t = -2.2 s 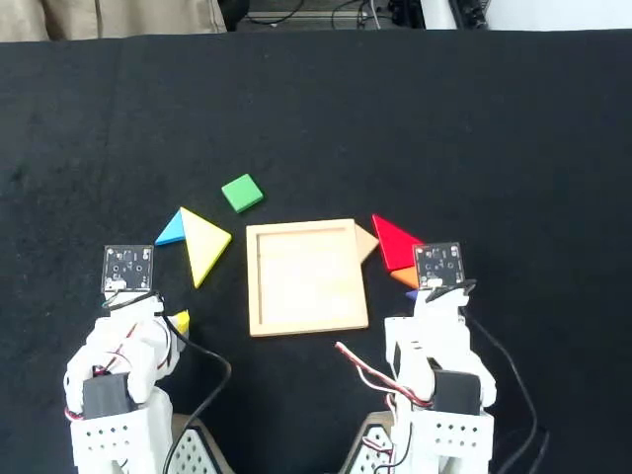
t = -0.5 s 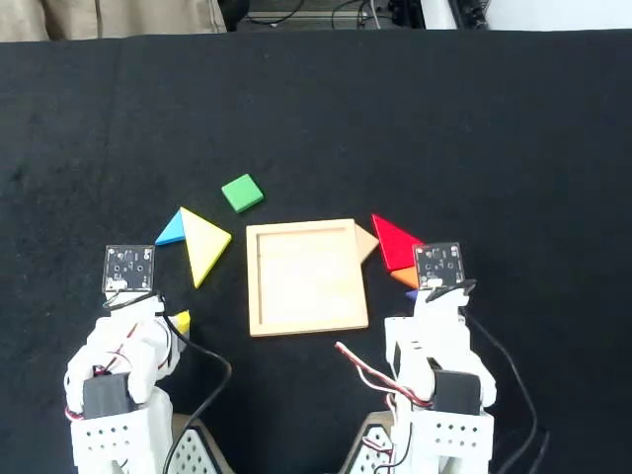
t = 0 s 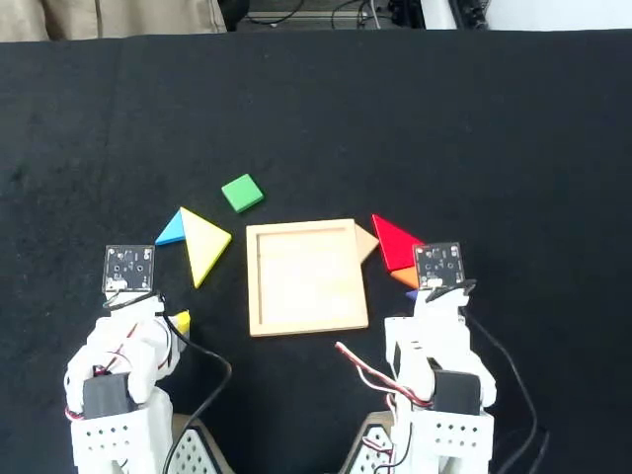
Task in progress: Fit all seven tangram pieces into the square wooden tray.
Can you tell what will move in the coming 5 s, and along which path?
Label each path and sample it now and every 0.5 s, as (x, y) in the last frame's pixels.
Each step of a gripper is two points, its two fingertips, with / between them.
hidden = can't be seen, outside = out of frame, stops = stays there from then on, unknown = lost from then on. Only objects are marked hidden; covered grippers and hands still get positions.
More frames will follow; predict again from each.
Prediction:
left gripper: (149, 316)/(188, 312) (149, 316)/(188, 312) (158, 309)/(199, 308) (170, 282)/(218, 284) (181, 254)/(235, 257) (185, 254)/(242, 260) (182, 268)/(236, 273) (177, 268)/(230, 270) (173, 268)/(225, 268) (174, 268)/(226, 269) (180, 269)/(232, 272)
right gripper: (420, 308)/(429, 308) (420, 308)/(429, 308) (415, 288)/(427, 288) (413, 251)/(426, 251) (412, 256)/(424, 255) (410, 261)/(424, 259) (408, 260)/(423, 258) (397, 243)/(421, 236) (389, 223)/(420, 211) (386, 227)/(420, 211) (389, 247)/(421, 228)

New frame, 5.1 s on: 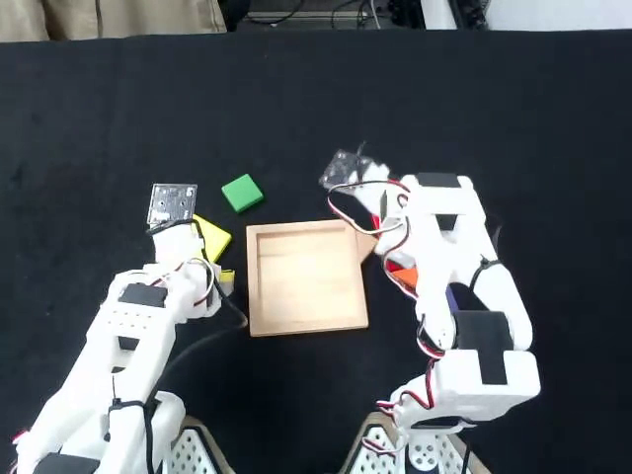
red large triangle: (401, 247) (401, 247) hidden (385, 239) (369, 228) (364, 224) (362, 220) (363, 216) (368, 210) (373, 197) (359, 215)
tan small triangle: (364, 243) (364, 243) (362, 242) (356, 239) (349, 236) (348, 235) hidden (347, 229) stops
left gripper: (181, 270)/(233, 273) (181, 270)/(233, 273) (181, 270)/(233, 273) (181, 270)/(233, 273) (181, 270)/(233, 273) (181, 265)/(234, 267) (181, 264)/(234, 266) (181, 264)/(234, 266) (181, 264)/(234, 266) (181, 264)/(234, 266) (166, 264)/(217, 260)
right gripper: (389, 251)/(421, 231) (392, 267)/(422, 244) (391, 264)/(417, 240) (388, 255)/(408, 231) (382, 242)/(398, 219) (364, 239)/(382, 213) (357, 235)/(374, 210) (359, 232)/(376, 207) (364, 224)/(380, 201) (372, 210)/(386, 188) (362, 224)/(371, 202)

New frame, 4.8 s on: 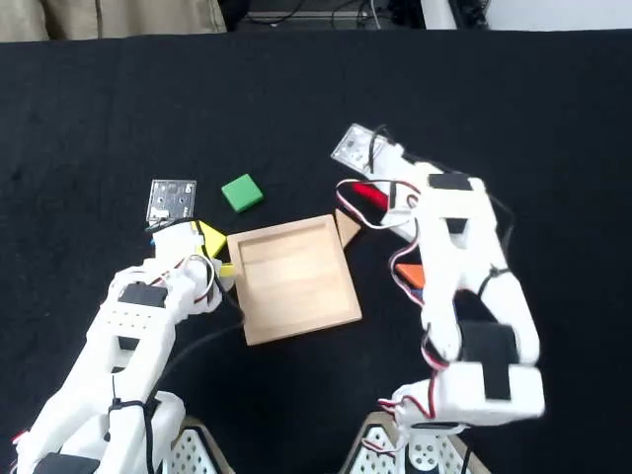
red large triangle: (379, 191) (330, 250) (293, 289) (283, 297) (289, 294) (291, 299) hidden hidden hidden (290, 311) (290, 311)
left gripper: (181, 264)/(234, 266) (144, 264)/(192, 252) (121, 264)/(167, 244) (121, 264)/(167, 244) (121, 264)/(167, 244) (121, 261)/(166, 241) (122, 260)/(168, 239) (125, 258)/(170, 239) stops
right gripper: (380, 202)/(393, 181) (335, 257)/(337, 234) (302, 293)/(298, 269) (296, 301)/(291, 277) (301, 297)/(297, 274) (305, 303)/(301, 280) (306, 309)/(301, 285) (306, 313)/(301, 289) (306, 317)/(301, 293) (312, 324)/(307, 281) (312, 326)/(305, 268)

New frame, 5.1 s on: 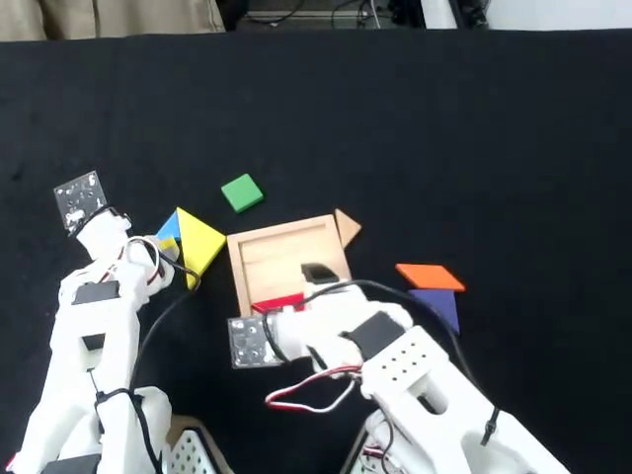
red large triangle: (290, 311) (290, 311) (290, 311) hidden hidden hidden hidden hidden hidden (282, 306) (281, 302)
right gripper: (312, 326)/(304, 266) (309, 329)/(300, 270) (304, 328)/(297, 276) (300, 328)/(295, 290) (293, 317)/(289, 290) (292, 314)/(288, 288) (291, 312)/(287, 286) (290, 312)/(286, 287) (288, 312)/(284, 287) (285, 310)/(281, 285) (280, 304)/(276, 280)

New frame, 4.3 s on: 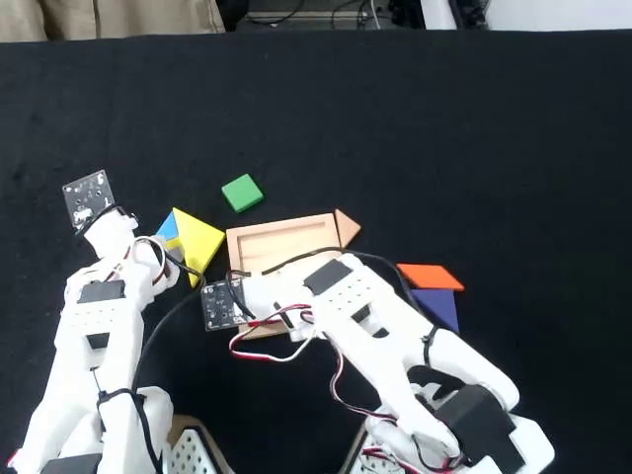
left gripper: (133, 256)/(179, 238) (133, 256)/(178, 238) (133, 256)/(178, 238) (132, 256)/(178, 238) (133, 256)/(178, 238) (133, 256)/(179, 238) (134, 253)/(180, 235) (140, 239)/(191, 223) (159, 235)/(215, 219) (171, 229)/(231, 210) (172, 238)/(229, 210)
right gripper: (287, 312)/(283, 287) (282, 306)/(278, 282) (278, 300)/(274, 276) (273, 294)/(269, 271) (282, 284)/(285, 267) (290, 282)/(294, 268) (303, 277)/(306, 264) (341, 226)/(351, 218) (343, 229)/(354, 221) stops

